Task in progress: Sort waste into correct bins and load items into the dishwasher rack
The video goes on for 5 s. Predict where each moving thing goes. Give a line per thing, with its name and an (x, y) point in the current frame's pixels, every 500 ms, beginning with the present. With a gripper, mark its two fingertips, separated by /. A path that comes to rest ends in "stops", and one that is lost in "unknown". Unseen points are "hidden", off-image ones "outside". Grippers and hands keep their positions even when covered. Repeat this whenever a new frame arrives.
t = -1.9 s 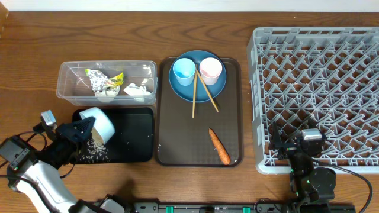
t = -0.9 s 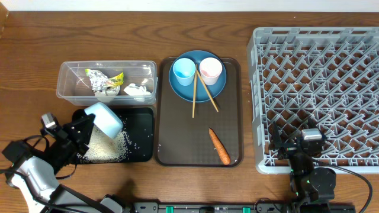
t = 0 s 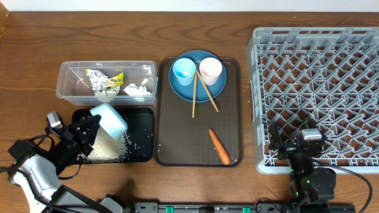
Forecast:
light blue bowl: (109, 121) (109, 120) (111, 114) (112, 109) (130, 111) (155, 118) hidden (191, 140) stops
left gripper: (101, 117)/(98, 121) (101, 115)/(98, 120) (105, 108)/(101, 113) (108, 101)/(105, 106) (131, 102)/(128, 107) (171, 118)/(167, 121) (191, 135)/(187, 135) (206, 147)/(200, 144) (220, 150)/(211, 150) (232, 148)/(218, 150) (228, 145)/(213, 148)

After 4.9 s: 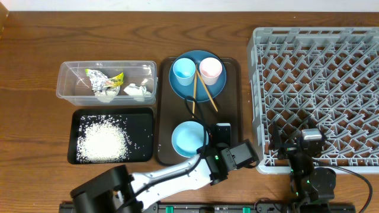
left gripper: (228, 145)/(213, 148) (227, 144)/(213, 149) (226, 145)/(215, 149) (224, 146)/(216, 150) (224, 146)/(217, 150) (228, 147)/(221, 151) (201, 140)/(194, 144) (166, 131)/(159, 135) (138, 120)/(132, 125) (144, 103)/(138, 109) (149, 87)/(143, 94)

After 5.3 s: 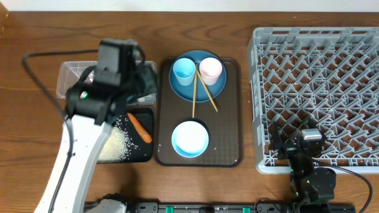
light blue cup: (184, 71) (184, 71) (184, 71) (184, 71) (184, 71) (184, 71) (184, 71) (185, 71) (186, 71) (190, 71) (199, 72)
left gripper: (153, 77)/(147, 85) (163, 83)/(157, 89) (172, 90)/(166, 94) (180, 93)/(174, 96) (181, 84)/(174, 87) (181, 75)/(174, 78) (182, 69)/(175, 72) (182, 70)/(176, 72) (183, 70)/(178, 72) (184, 70)/(181, 73) (188, 70)/(185, 73)
right gripper: (275, 122)/(312, 120) (275, 122)/(312, 120) (275, 122)/(312, 120) (275, 124)/(309, 120) (276, 133)/(296, 121) (277, 142)/(282, 121) (277, 149)/(274, 123) (277, 152)/(274, 126) (278, 155)/(274, 129) (271, 151)/(271, 125) (256, 139)/(264, 110)

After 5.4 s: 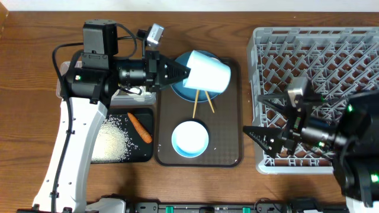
light blue cup: (207, 73) (219, 87) (223, 90) (223, 89) (228, 84) (236, 76) (247, 70) (272, 71) (287, 64) (293, 60) (294, 64)
left gripper: (190, 70)/(189, 74) (201, 80)/(199, 84) (207, 83)/(205, 87) (207, 82)/(205, 87) (206, 81)/(204, 86) (204, 79)/(202, 84) (200, 77)/(199, 82) (191, 77)/(190, 83) (188, 77)/(186, 83) stops
right gripper: (243, 129)/(258, 98) (240, 120)/(245, 85) (236, 122)/(246, 85) (228, 113)/(242, 81) (230, 104)/(244, 77) (236, 94)/(252, 72) (246, 86)/(262, 68) (267, 86)/(282, 69) (281, 76)/(295, 60) (287, 69)/(295, 50) (288, 70)/(295, 53)

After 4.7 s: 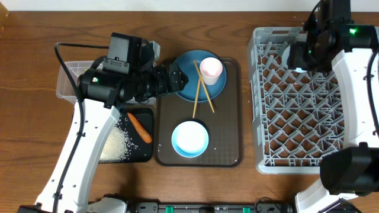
light blue cup: (296, 58) (293, 68) (291, 78) (289, 87) (289, 90) stops
pink cup: (210, 70) (210, 70) (210, 70) (210, 70) (210, 70) (210, 70) (210, 70) (207, 66) (204, 63) (189, 33) (189, 53)
left gripper: (188, 77)/(187, 83) (188, 77)/(187, 83) (188, 77)/(187, 83) (188, 77)/(187, 83) (188, 71)/(187, 79) (192, 63)/(191, 71) (207, 60)/(203, 66) (204, 62)/(200, 66) (202, 64)/(198, 66) (178, 37)/(176, 42) (177, 55)/(176, 59)
right gripper: (290, 66)/(294, 46) (287, 73)/(295, 57) (285, 79)/(296, 69) (283, 82)/(291, 67) (280, 79)/(284, 58) (277, 77)/(282, 54) (282, 84)/(288, 59) (282, 84)/(288, 59) (281, 84)/(287, 59) (279, 81)/(285, 57) (256, 76)/(261, 65)

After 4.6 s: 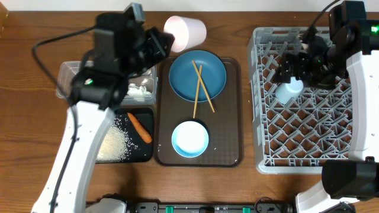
pink cup: (185, 33) (190, 58) (195, 65) (204, 71) (209, 73) (210, 71) (215, 69) (252, 80) (281, 91) (287, 110) (286, 126)
left gripper: (174, 37)/(172, 42) (178, 59)/(177, 63) (181, 64)/(180, 68) (190, 69)/(189, 73) (195, 73)/(194, 78) (193, 75)/(192, 83) (191, 76)/(191, 82) (186, 73)/(185, 80) stops
right gripper: (274, 81)/(283, 57) (251, 75)/(256, 67) (230, 86)/(233, 70) (223, 89)/(229, 65) (218, 88)/(226, 61) (218, 82)/(228, 58) (220, 76)/(234, 58) (251, 82)/(263, 66) (276, 90)/(287, 76) (281, 109)/(292, 97) (279, 124)/(291, 113)

